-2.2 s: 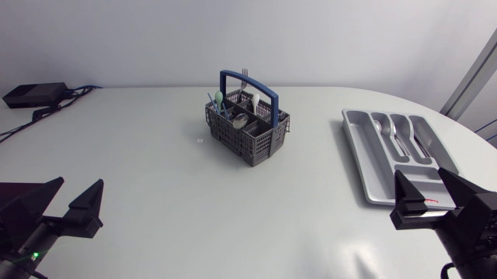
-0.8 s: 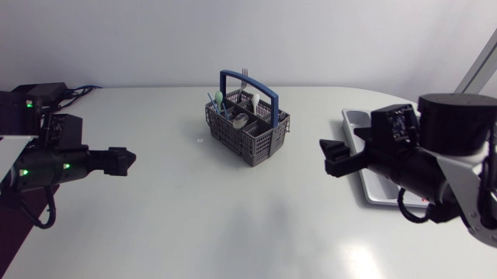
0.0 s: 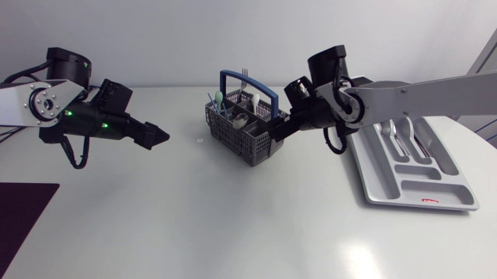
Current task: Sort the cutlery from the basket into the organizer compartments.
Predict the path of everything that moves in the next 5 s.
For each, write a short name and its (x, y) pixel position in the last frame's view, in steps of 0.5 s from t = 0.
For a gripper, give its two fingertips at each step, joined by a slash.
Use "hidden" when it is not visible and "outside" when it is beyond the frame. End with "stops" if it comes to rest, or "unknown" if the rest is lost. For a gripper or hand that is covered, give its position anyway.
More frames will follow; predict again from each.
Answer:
gray cutlery basket with blue handle: (247, 124) (245, 125) (259, 144) (272, 164) (276, 171) (275, 170) (273, 169) (259, 167) (245, 165) (235, 164) (232, 164)
blue chopstick: (220, 115) (219, 115) (229, 133) (238, 152) (242, 159) (240, 160) (239, 160) (231, 166) (222, 172) (215, 176) (213, 176)
blue chopstick: (229, 122) (228, 122) (238, 142) (248, 162) (251, 170) (251, 170) (250, 170) (243, 173) (237, 175) (231, 176) (229, 176)
light green plastic spoon: (219, 109) (218, 109) (228, 125) (238, 142) (240, 148) (238, 149) (235, 149) (220, 157) (205, 164) (194, 169) (193, 168)
robot's left gripper: (149, 133)/(171, 143) (151, 132)/(173, 141) (153, 132)/(173, 141) (180, 142)/(198, 154) (201, 133)/(213, 141) (220, 147)/(221, 147) (228, 157)/(228, 157) (194, 170)/(194, 170) (186, 182)/(186, 182) (189, 186)/(190, 186) (187, 180)/(187, 180)
robot's right gripper: (268, 130)/(290, 118) (262, 118)/(269, 114) (285, 143)/(289, 140) (301, 175)/(320, 159) (337, 184)/(340, 181) (337, 190)/(337, 190) (316, 182)/(316, 182) (287, 157)/(287, 157) (280, 151)/(280, 151) (280, 147)/(280, 147) (281, 153)/(281, 153)

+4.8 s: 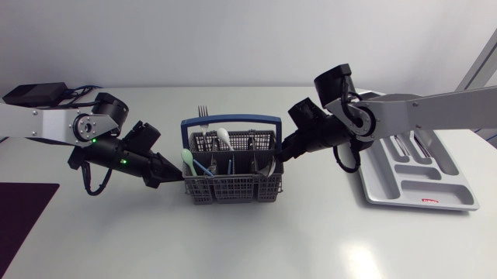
blue chopstick: (213, 176) (213, 175) (212, 174) (212, 174) (213, 175) (217, 174) (220, 166) stops
robot's left gripper: (187, 183)/(188, 183) (176, 164)/(176, 164) (181, 165)/(184, 172) (196, 163)/(200, 174) (206, 168)/(209, 176) (210, 171)/(210, 172) (202, 141)/(202, 141) (179, 123)/(179, 123) (203, 143)/(203, 143) (207, 146)/(207, 146) (204, 136)/(204, 140)
robot's right gripper: (279, 150)/(279, 150) (289, 159)/(293, 157) (297, 160)/(311, 150) (287, 171)/(305, 155) (285, 177)/(303, 160) (286, 178)/(303, 160) (284, 188)/(302, 168) (260, 190)/(278, 160) (228, 197)/(243, 162) (219, 188)/(227, 171) (224, 179)/(225, 178)

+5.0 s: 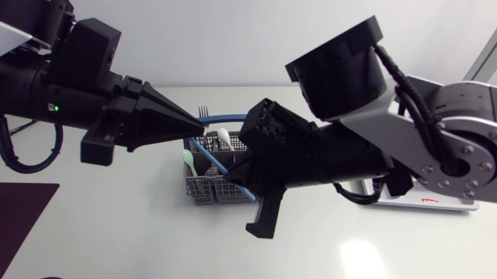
blue chopstick: (221, 167) (246, 143) (335, 102) (372, 127) (374, 148) (369, 159) (375, 171) stops
blue chopstick: hidden (234, 181) (234, 181) (234, 181) (234, 181) (234, 181) (234, 181) (234, 180) (233, 173) (233, 156) (232, 140)
robot's left gripper: (204, 136)/(204, 140) (181, 96)/(185, 103) (167, 123)/(181, 151) (176, 145)/(192, 180) (214, 157)/(226, 197) (224, 163)/(234, 196) (231, 161)/(238, 185) (237, 170)/(240, 180) (242, 171)/(243, 172) (234, 148)/(234, 148) (219, 101)/(220, 102)
robot's right gripper: (224, 179)/(225, 178) (249, 162)/(249, 161) (338, 117)/(339, 117) (369, 142)/(370, 142) (372, 160)/(372, 160) (367, 173)/(367, 173) (356, 173)/(376, 174) (347, 154)/(376, 150) (334, 149)/(364, 141) (310, 154)/(339, 138) (277, 173)/(302, 142)

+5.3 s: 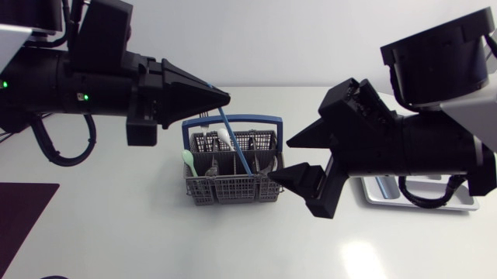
blue chopstick: (231, 130) (244, 134) (257, 137) (260, 135) (261, 134) (260, 132) (257, 135) (327, 118) (374, 136) (379, 151) (370, 166)
robot's left gripper: (230, 108)/(230, 109) (261, 111)/(261, 112) (271, 110)/(271, 110) (272, 106)/(272, 106) (272, 103)/(272, 103) (271, 102)/(271, 102) (251, 79)/(263, 84) (188, 53)/(211, 59) (156, 112)/(176, 125) (162, 146)/(180, 158) (173, 152)/(187, 162)
robot's right gripper: (267, 180)/(288, 146) (256, 178)/(270, 151) (262, 164)/(264, 161) (261, 162)/(266, 154) (252, 173)/(264, 153) (249, 166)/(252, 161) (255, 167)/(256, 166) (313, 150)/(313, 149) (373, 151)/(374, 151) (373, 166)/(374, 166) (370, 169)/(374, 169)

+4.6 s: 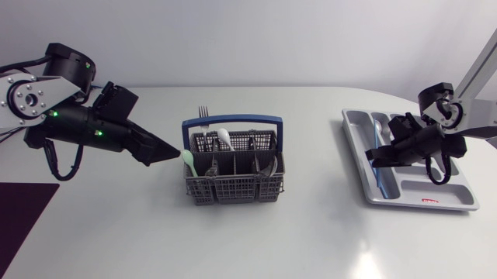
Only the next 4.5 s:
blue chopstick: (377, 153) (368, 170) (372, 170) (372, 170) (372, 170) (372, 170) hidden hidden hidden (372, 170)
light green plastic spoon: (193, 170) (193, 170) (194, 170) (199, 170) (200, 165) (196, 152) (211, 156) (230, 164) (243, 169) (245, 170)
robot's left gripper: (164, 149)/(181, 161) (175, 156)/(189, 166) (185, 157)/(193, 162) (194, 162)/(198, 164) (202, 163)/(204, 164) (202, 144)/(202, 144) (204, 146)/(204, 146) (223, 153)/(223, 153) (239, 157)/(239, 157) (241, 161)/(241, 161)
robot's right gripper: (373, 167)/(373, 167) (369, 169)/(375, 169) (360, 163)/(378, 162) (353, 156)/(374, 153) (346, 160)/(367, 155) (318, 147)/(344, 133) (264, 172)/(285, 137) (251, 202)/(265, 161) (244, 203)/(254, 170) (240, 196)/(246, 175)

